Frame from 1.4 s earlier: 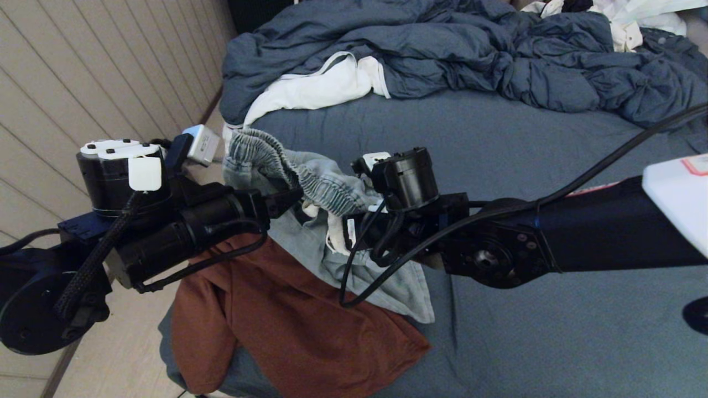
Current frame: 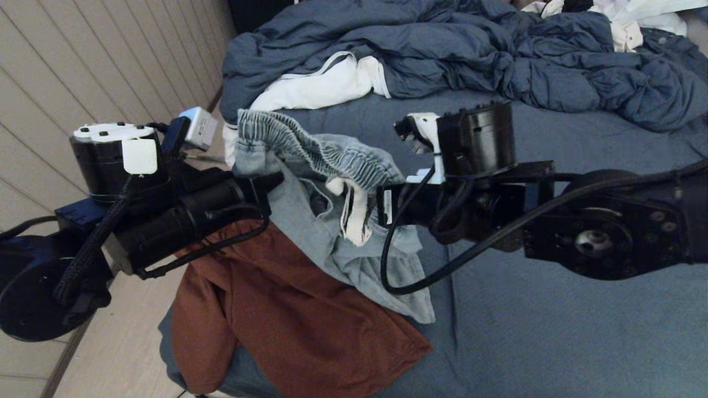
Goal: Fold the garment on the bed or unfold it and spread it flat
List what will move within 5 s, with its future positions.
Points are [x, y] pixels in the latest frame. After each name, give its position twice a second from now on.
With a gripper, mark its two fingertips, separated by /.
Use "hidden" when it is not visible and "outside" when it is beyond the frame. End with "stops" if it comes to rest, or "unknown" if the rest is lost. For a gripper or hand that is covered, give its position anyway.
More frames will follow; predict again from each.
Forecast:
light blue denim shorts: [332, 210] [346, 189] [361, 169] [380, 171] [407, 208] [417, 217] [422, 240] [403, 267] [391, 275] [398, 273] [405, 271]
robot's left gripper: [285, 176]/[286, 175] [263, 129]/[265, 128] [191, 72]/[193, 71] [180, 114]/[182, 114] [298, 159]/[299, 159] [300, 166]/[302, 166] [236, 199]/[237, 200] [147, 210]/[146, 211] [54, 203]/[49, 205] [6, 186]/outside [266, 193]/[267, 193]
robot's right gripper: [382, 190]/[388, 189] [443, 136]/[450, 136] [538, 100]/[545, 101] [585, 147]/[592, 146] [527, 175]/[534, 174] [547, 185]/[553, 185] [660, 259]/[662, 256] outside outside outside [602, 278]/[605, 275]

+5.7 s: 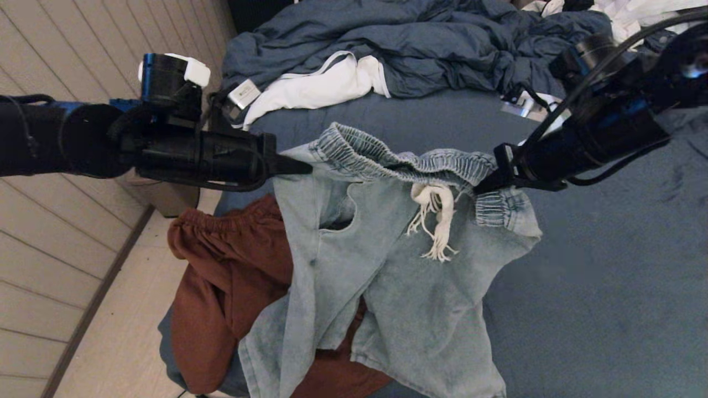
light blue denim shorts: [389, 265] [379, 267] [379, 272] [389, 280] [422, 300] [426, 321] [420, 329] [388, 354] [372, 373] [381, 358] [374, 311]
robot's left gripper: [313, 169]/[315, 169] [301, 144]/[302, 144] [301, 159]/[302, 158] [280, 179]/[282, 179] [242, 213]/[243, 212] [214, 238]/[215, 238] [188, 244]/[189, 245] [145, 298]/[146, 299] [70, 391]/[69, 394] [164, 368]/[165, 370] [266, 250]/[268, 249]
robot's right gripper: [483, 189]/[488, 190] [460, 188]/[464, 188] [451, 193]/[455, 193] [467, 209]/[472, 209] [551, 293]/[556, 292] [617, 371]/[619, 366] [656, 389]/[655, 382] outside outside outside [488, 258]/[493, 258]

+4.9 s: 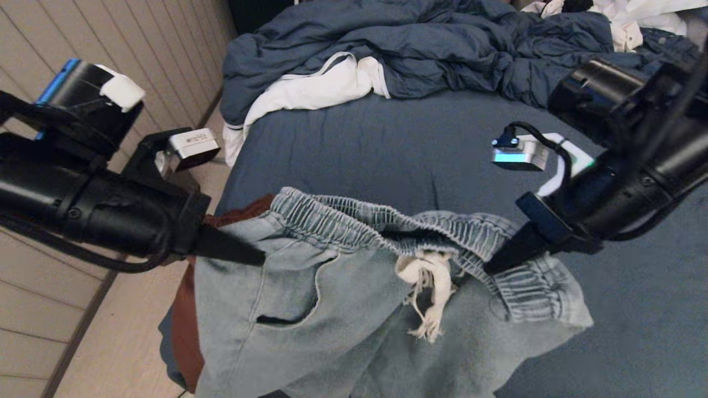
light blue denim shorts: [376, 312] [357, 304] [343, 296] stops
robot's left gripper: [262, 259]/[263, 259] [279, 199]/[280, 199] [272, 176]/[273, 175] [263, 176]/[274, 174] [250, 163]/[273, 158] [223, 141]/[225, 141] [123, 150]/[124, 150] [1, 261]/[2, 261] outside outside outside
robot's right gripper: [494, 272]/[499, 272] [460, 217]/[465, 217] [432, 206]/[436, 206] [419, 207]/[438, 205] [415, 196]/[448, 193] [445, 175]/[461, 175] [548, 187]/[550, 187] outside outside outside outside

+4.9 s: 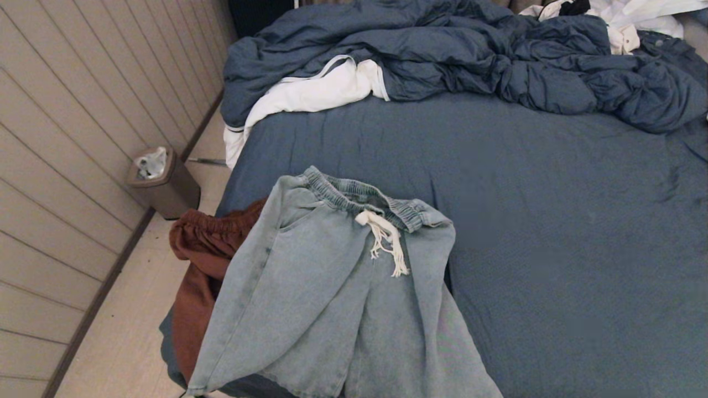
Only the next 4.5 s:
robot's right gripper: outside outside [697, 390]/[700, 390] outside outside outside outside stops

